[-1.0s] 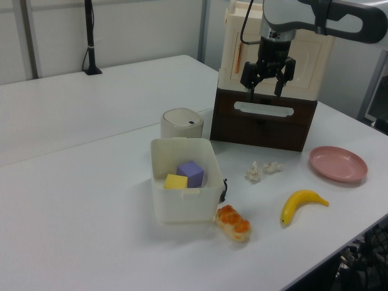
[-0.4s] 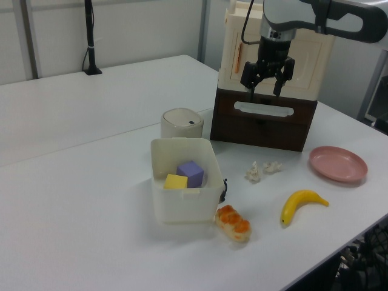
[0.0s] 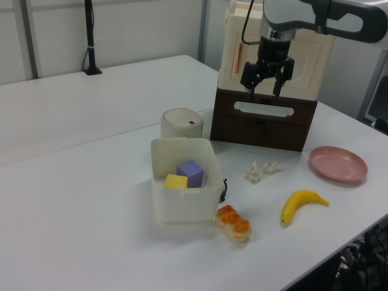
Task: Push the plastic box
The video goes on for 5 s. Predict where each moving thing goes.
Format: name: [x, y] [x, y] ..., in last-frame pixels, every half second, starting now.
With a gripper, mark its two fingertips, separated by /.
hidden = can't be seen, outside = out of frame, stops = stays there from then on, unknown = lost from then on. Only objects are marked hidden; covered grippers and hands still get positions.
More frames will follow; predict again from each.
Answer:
white plastic box: [186, 180] [186, 180] [186, 180] [186, 180] [186, 180] [186, 180] [177, 179] [171, 179] [157, 179] [144, 181] [143, 181]
yellow cube: [176, 185] [176, 185] [176, 185] [176, 185] [176, 185] [176, 185] [169, 184] [162, 184] [149, 184] [136, 185] [136, 185]
purple cube: [190, 175] [190, 175] [190, 175] [190, 175] [190, 175] [190, 175] [186, 175] [179, 175] [168, 175] [154, 176] [153, 176]
gripper: [275, 96]/[250, 100] [262, 117]/[251, 129] [251, 133]/[251, 147] [242, 145]/[244, 161] [238, 152]/[241, 168] [229, 157]/[231, 174] [216, 160]/[217, 178] [211, 158]/[211, 177] [197, 159]/[196, 179] [186, 157]/[184, 177] [195, 132]/[192, 152]

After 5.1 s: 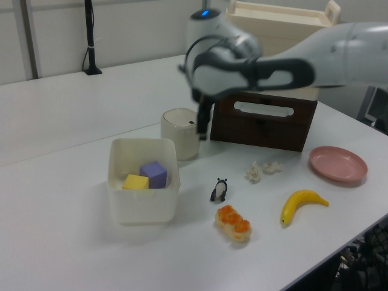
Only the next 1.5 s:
gripper: [207, 121]/[202, 140] [265, 85]/[247, 93] [275, 81]/[249, 83] [272, 85]/[247, 86]

